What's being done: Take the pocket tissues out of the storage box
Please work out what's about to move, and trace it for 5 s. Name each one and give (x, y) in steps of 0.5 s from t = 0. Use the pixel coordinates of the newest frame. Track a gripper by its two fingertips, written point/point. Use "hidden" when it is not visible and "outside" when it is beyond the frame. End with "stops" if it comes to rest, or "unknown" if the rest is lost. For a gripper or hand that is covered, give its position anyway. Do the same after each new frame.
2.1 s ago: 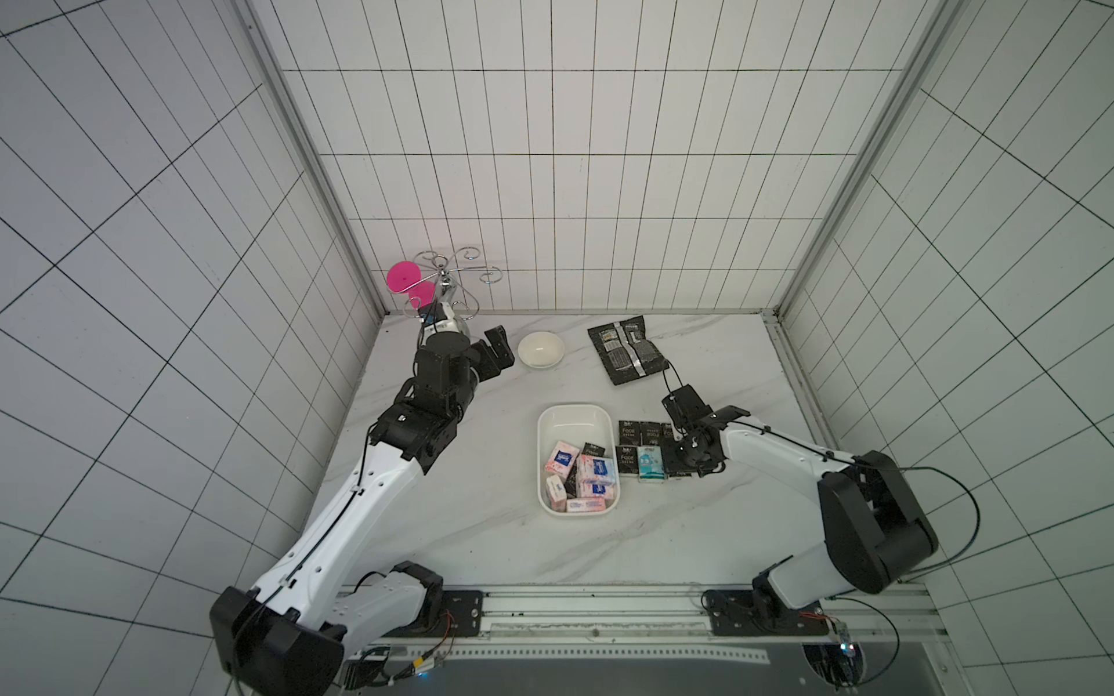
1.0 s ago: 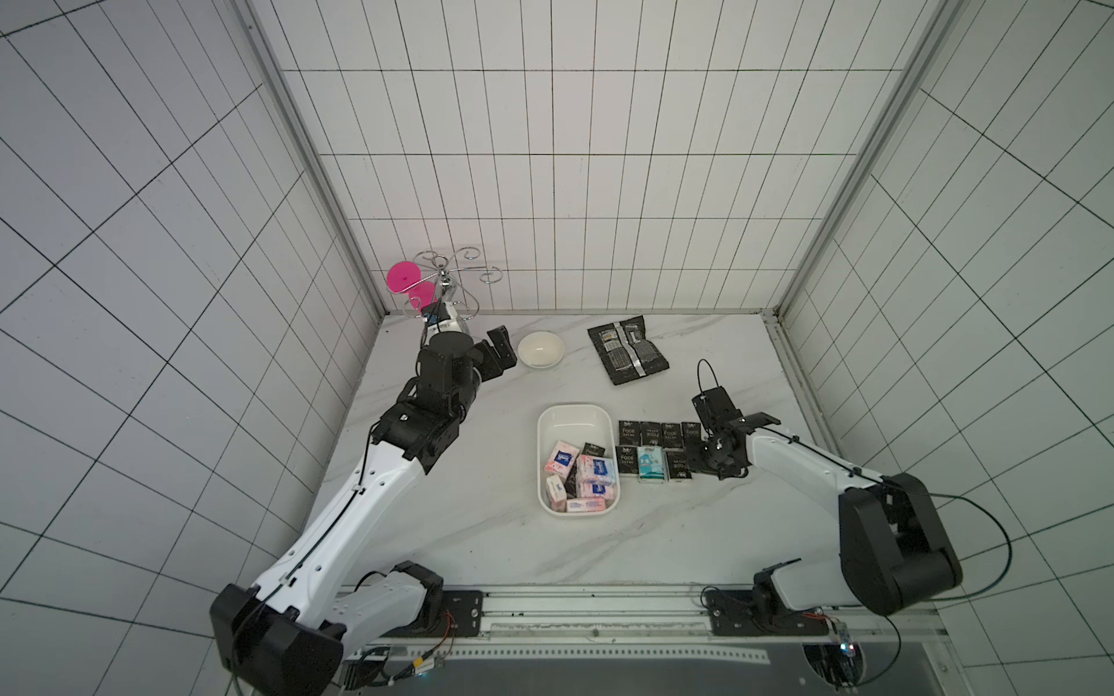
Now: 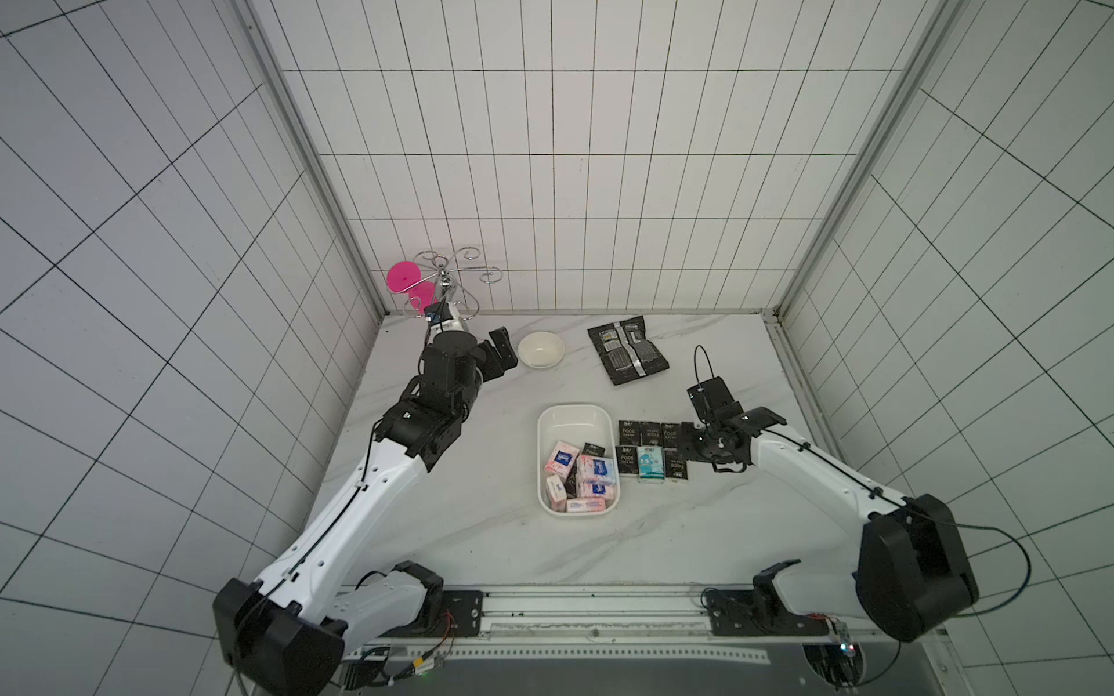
pink tissue pack: (557, 492) (557, 492) (557, 492) (558, 489) (559, 480) (560, 472) (614, 474) (661, 533) (668, 535) stops
right gripper: (684, 456)/(682, 442) (631, 462)/(627, 446) (586, 481)/(578, 466) (563, 499)/(553, 485) (566, 491)/(556, 475) (569, 482)/(558, 465) (625, 479)/(618, 465) (665, 530)/(660, 517) (669, 524)/(664, 514) (678, 527)/(669, 517) (676, 533)/(663, 523)

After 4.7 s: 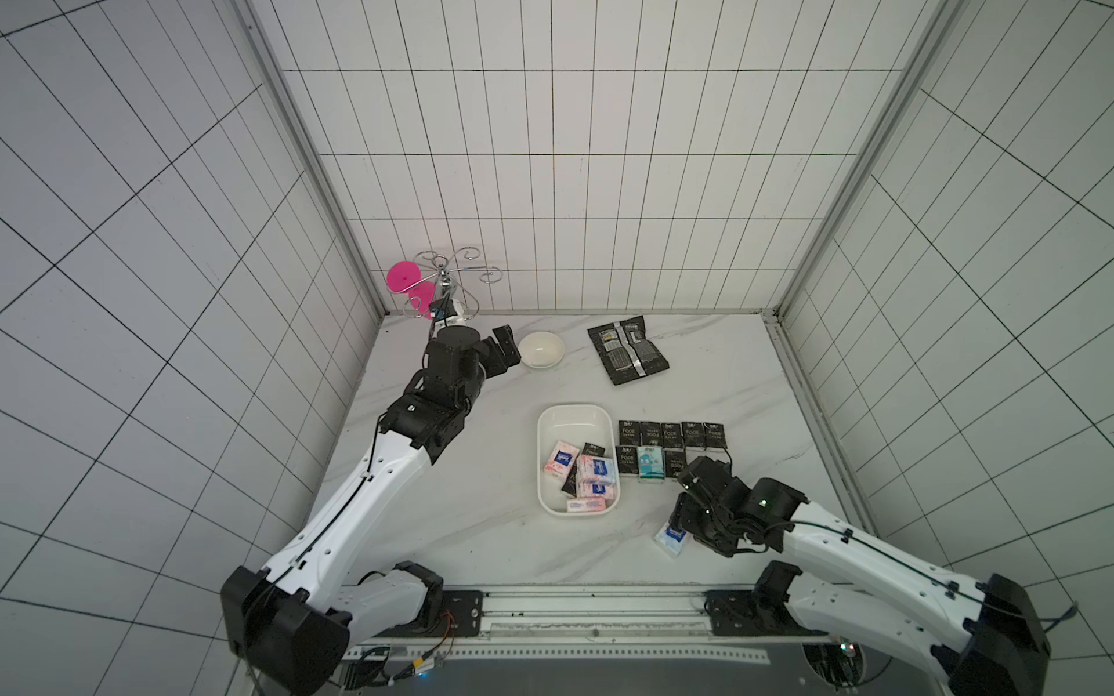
pink tissue pack: (674, 534) (670, 534) (685, 510) (692, 496) (698, 486) (704, 475) (705, 473) (705, 473) (703, 473) (701, 470) (698, 465)
right gripper: (681, 532)/(670, 524) (674, 534)/(658, 522) (687, 514)/(671, 503) (694, 499)/(682, 488) (701, 486)/(691, 474) (707, 472)/(701, 460) (703, 464)/(699, 452) (705, 470)/(701, 456) (705, 478)/(700, 465) (701, 475)/(698, 461) (700, 470)/(696, 458)

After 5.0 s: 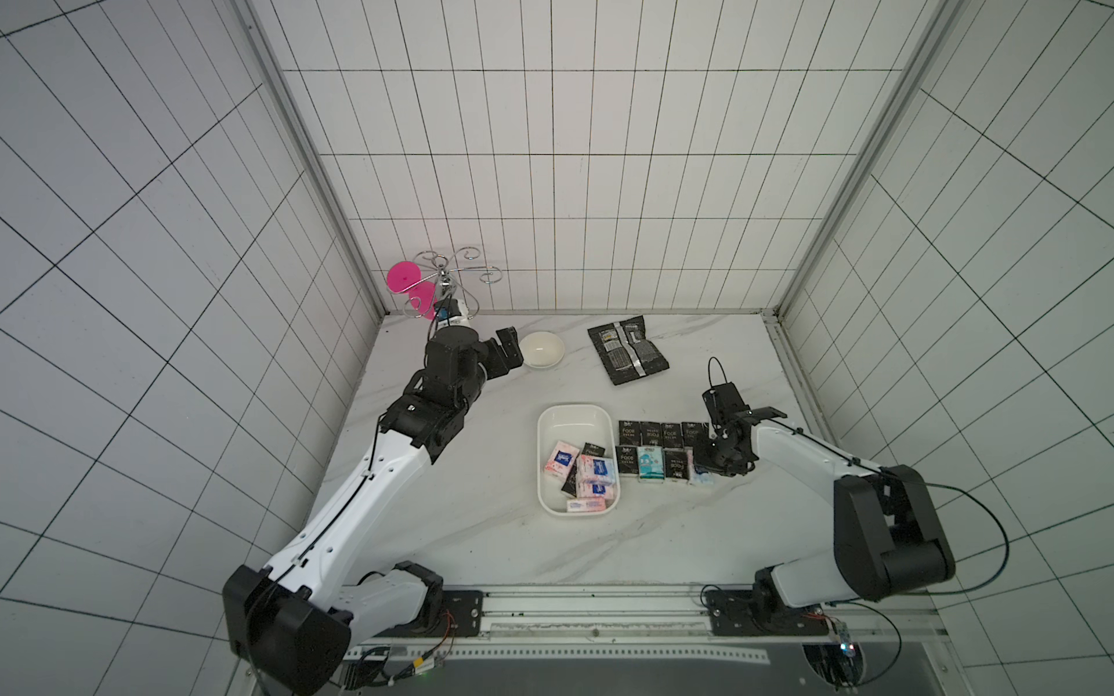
pink tissue pack: (595, 468) (595, 468) (595, 468) (595, 468) hidden hidden hidden hidden (624, 451) (652, 498) (660, 519)
right gripper: (700, 470)/(696, 458) (701, 464)/(698, 452) (668, 450)/(665, 434) (616, 473)/(609, 456) (590, 481)/(580, 465) (585, 486)/(572, 470) (583, 490)/(569, 476) (590, 484)/(576, 469) (627, 470)/(617, 452) (643, 509)/(633, 490) (649, 518)/(640, 501)

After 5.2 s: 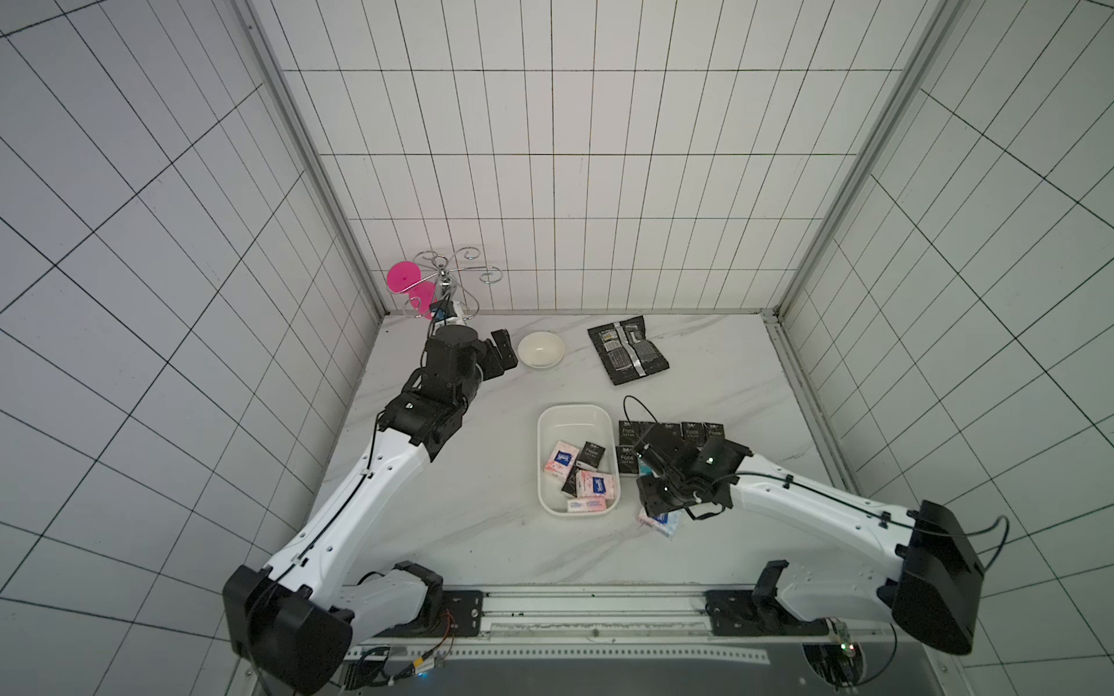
pink tissue pack: (660, 519) (658, 515) (658, 518) (654, 521) (653, 523) (662, 521) (675, 508) (715, 468) (724, 466) stops
right gripper: (651, 513)/(642, 498) (660, 517)/(654, 501) (660, 519)/(654, 505) (661, 524)/(656, 509) (664, 527)/(658, 511) (673, 527)/(667, 509) (684, 516)/(679, 498) (719, 476)/(717, 460) (726, 468)/(723, 452) stops

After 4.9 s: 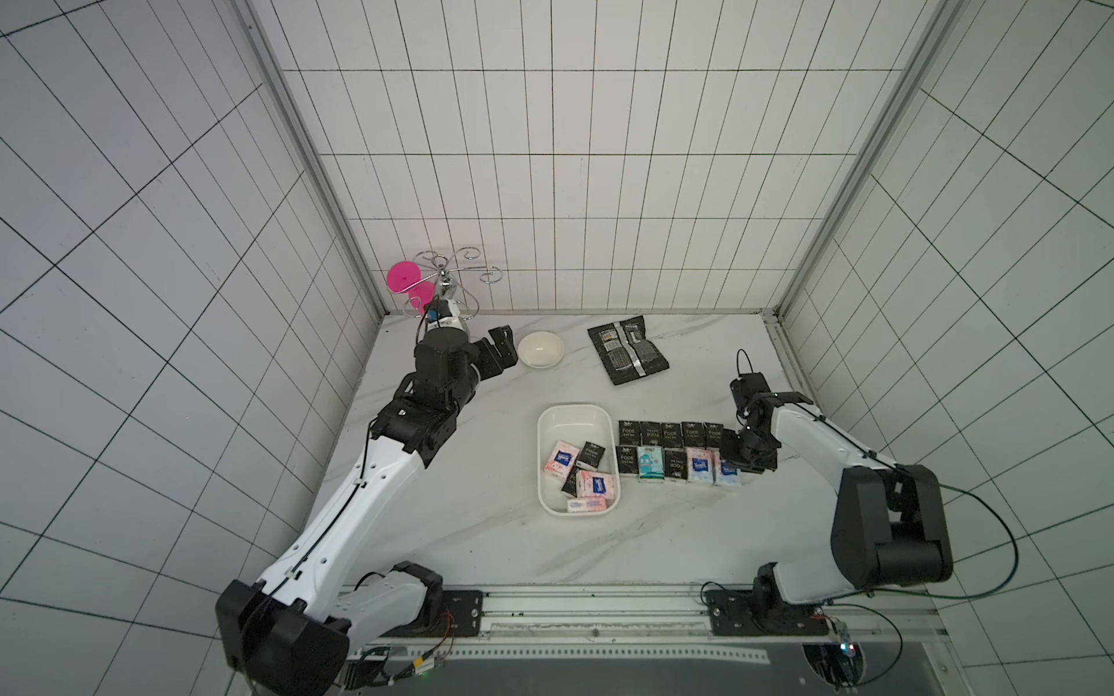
right gripper: (726, 463)/(722, 449) (729, 460)/(726, 446) (733, 457)/(729, 444) (735, 457)/(731, 443) (736, 459)/(733, 445) (732, 465)/(729, 452) (730, 466)/(726, 453) (729, 465)/(726, 452) (728, 461)/(725, 449) (730, 454)/(727, 442) (678, 448)/(674, 433)

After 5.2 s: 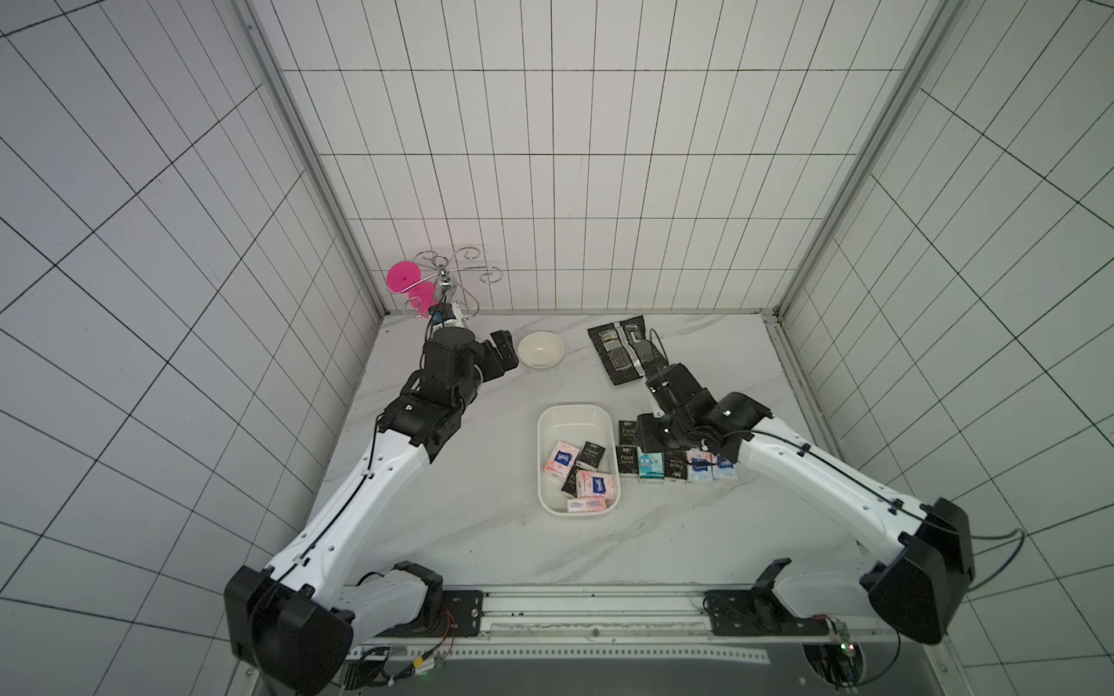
pink tissue pack: (595, 485) (595, 485) hidden hidden hidden hidden (640, 521) (634, 550) stops
right gripper: (642, 445)/(637, 430) (581, 474)/(572, 461) (577, 496)/(565, 484) (587, 501)/(575, 486) (609, 504)/(598, 488) (631, 508)/(621, 490) (648, 515)/(639, 497) (653, 525)/(644, 512) (648, 538)/(635, 527) (635, 555)/(623, 545) (632, 555)/(618, 545)

